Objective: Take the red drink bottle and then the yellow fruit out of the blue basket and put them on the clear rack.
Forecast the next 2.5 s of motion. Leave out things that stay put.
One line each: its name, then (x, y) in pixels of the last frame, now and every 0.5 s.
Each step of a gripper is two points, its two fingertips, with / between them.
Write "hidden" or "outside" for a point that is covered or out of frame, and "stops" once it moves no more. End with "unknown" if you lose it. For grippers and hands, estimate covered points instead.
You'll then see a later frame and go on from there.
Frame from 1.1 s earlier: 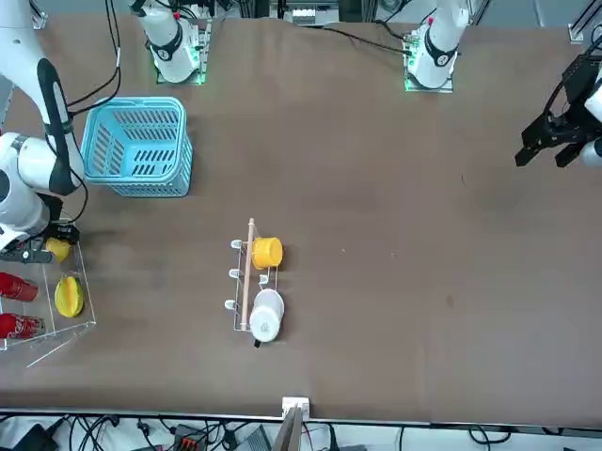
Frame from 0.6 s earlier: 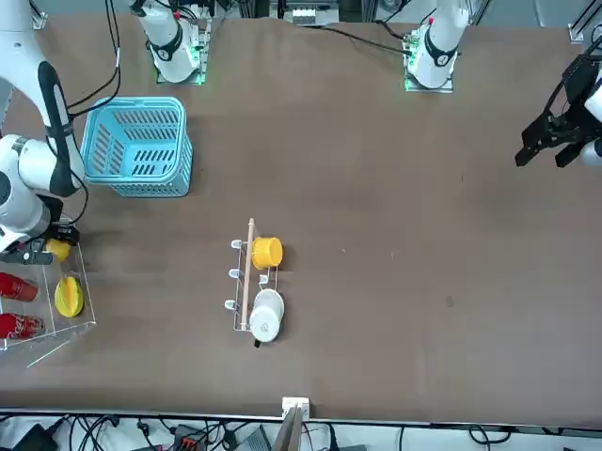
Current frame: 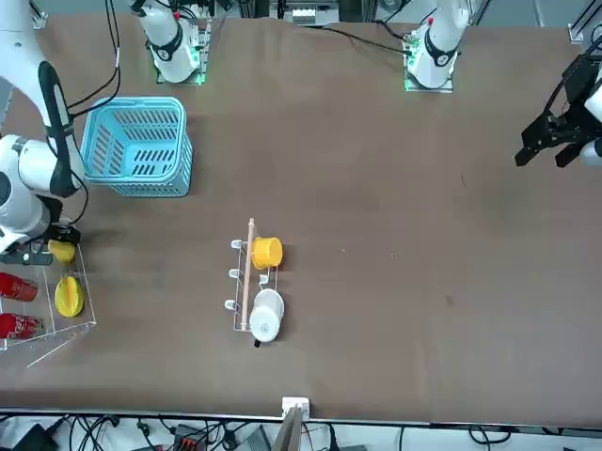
left gripper: (50, 260)/(76, 242) (44, 260)/(72, 241) (34, 251)/(68, 230) (29, 218)/(66, 202) (30, 165)/(67, 164) (30, 138)/(68, 145)

